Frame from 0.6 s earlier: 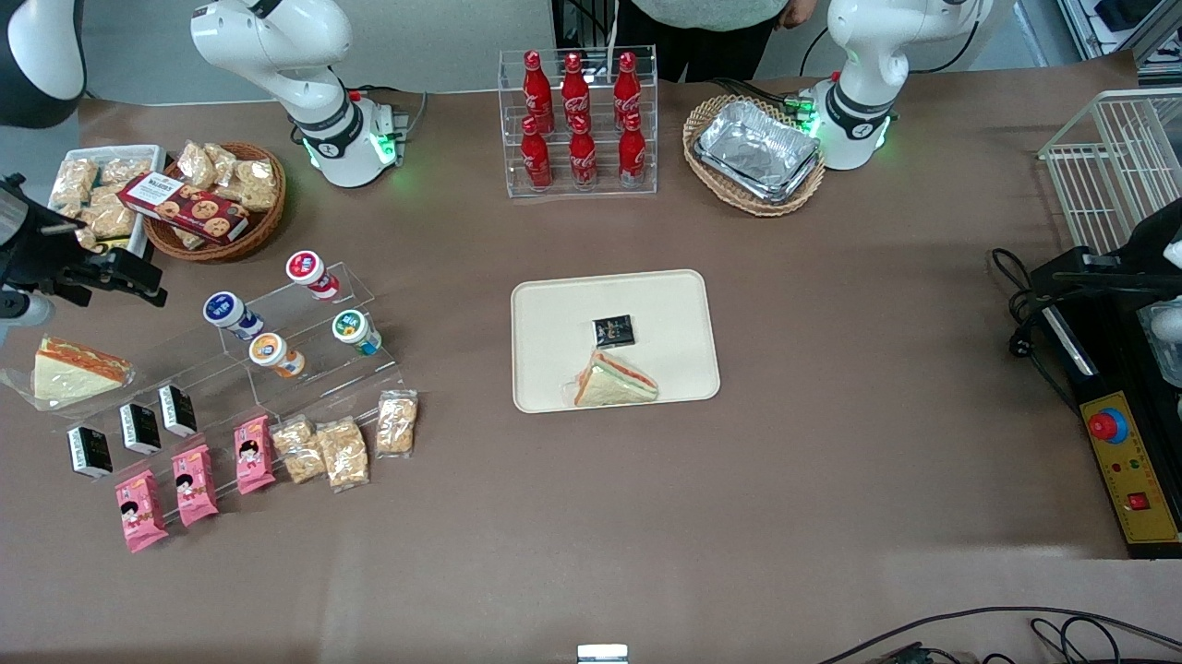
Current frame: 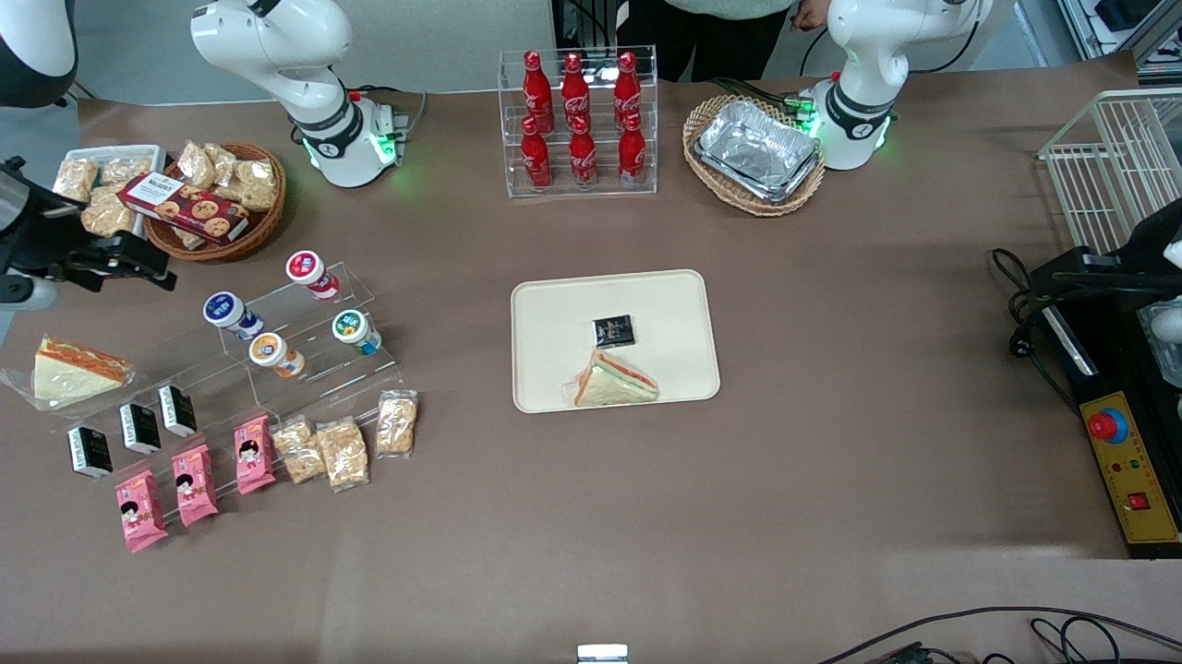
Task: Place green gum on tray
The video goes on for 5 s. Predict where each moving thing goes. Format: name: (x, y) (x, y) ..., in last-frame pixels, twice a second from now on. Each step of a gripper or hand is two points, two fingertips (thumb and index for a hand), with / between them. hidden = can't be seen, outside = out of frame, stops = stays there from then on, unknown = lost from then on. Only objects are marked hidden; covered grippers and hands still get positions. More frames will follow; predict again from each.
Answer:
green-lidded gum bottle: (356, 332) (356, 332) (356, 332) (356, 332) (356, 332) (356, 332) (356, 332) (359, 333) (361, 335) (344, 329) (334, 288)
human hand on the left: outside outside (607, 37)/(599, 45) (599, 39)/(591, 46) (599, 36)/(592, 43) (600, 33)/(592, 41) (600, 27)/(592, 34) (596, 11)/(587, 18) (596, 15)/(587, 23) (602, 22)/(594, 29) (591, 23)/(583, 32)
human hand on the right: (796, 22)/(803, 29) (777, 21)/(783, 28) (761, 20)/(767, 28) (752, 20)/(758, 28) (757, 16)/(762, 23) (762, 11)/(768, 18) (766, 7)/(772, 15) outside outside (763, 15)/(772, 22) (758, 12)/(766, 19)
gripper: (106, 285)/(172, 283) (213, 251)/(282, 248) (262, 205)/(329, 204) (294, 255)/(353, 253) (315, 300)/(369, 297) (324, 324)/(374, 321) (330, 325)/(380, 322) (334, 325)/(381, 323) (345, 327)/(376, 326) (328, 329)/(359, 328) (287, 268)/(325, 265)

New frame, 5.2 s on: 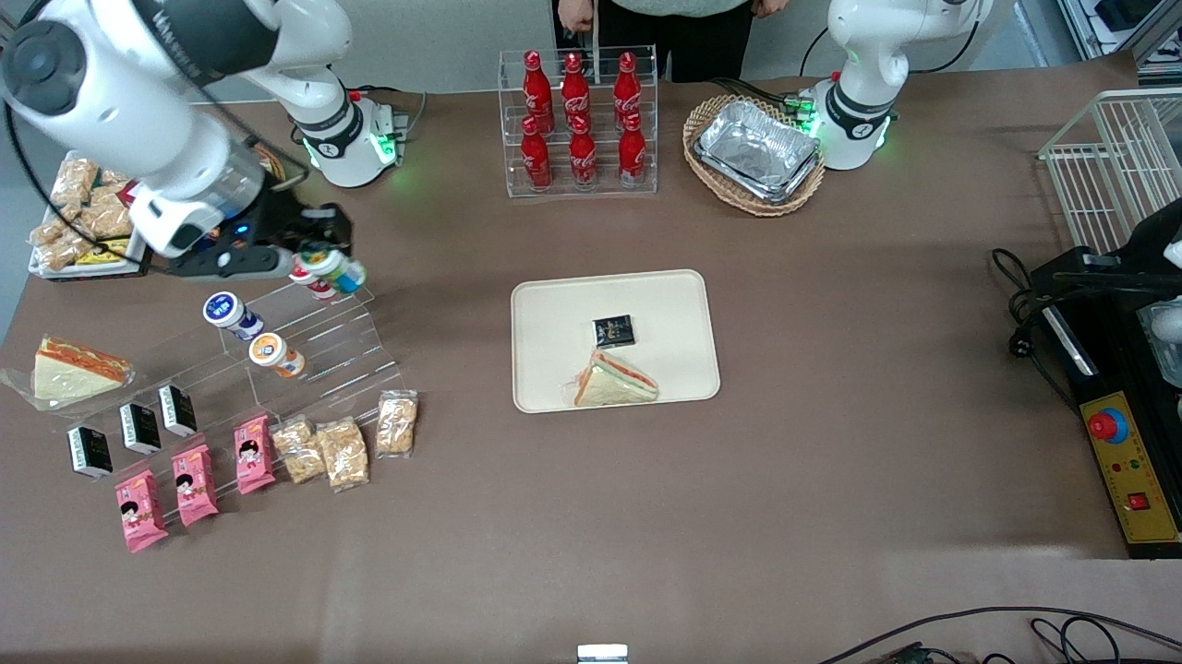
green-lidded gum bottle: (336, 269) (468, 256) hidden hidden hidden hidden hidden (541, 312) stops
human hand on the left: (587, 26)/(578, 35) (564, 19)/(556, 28) (570, 3)/(563, 9) (594, 9)/(586, 16) (583, 19)/(575, 27) (558, 28)/(549, 39) (525, 29)/(514, 41) (555, 24)/(549, 34) (584, 31)/(577, 40) (585, 33)/(578, 42) (604, 28)/(597, 39)
human hand on the right: (755, 11)/(763, 17) (745, 8)/(753, 13) (749, 14)/(757, 21) (803, 8)/(809, 13) (802, 8)/(809, 15) (791, 10)/(799, 17) (755, 16)/(761, 22) (748, 23)/(754, 30) (772, 22)/(777, 29) (756, 23)/(761, 32) (767, 28)/(773, 37)
gripper: (308, 253)/(346, 250) (448, 232)/(485, 234) (525, 280)/(558, 282) (527, 306)/(557, 307) (531, 306)/(560, 306) (525, 305)/(566, 306) (507, 312)/(556, 314) (408, 283)/(469, 287) (199, 314)/(266, 312) (115, 237)/(191, 231) (114, 243)/(189, 239)

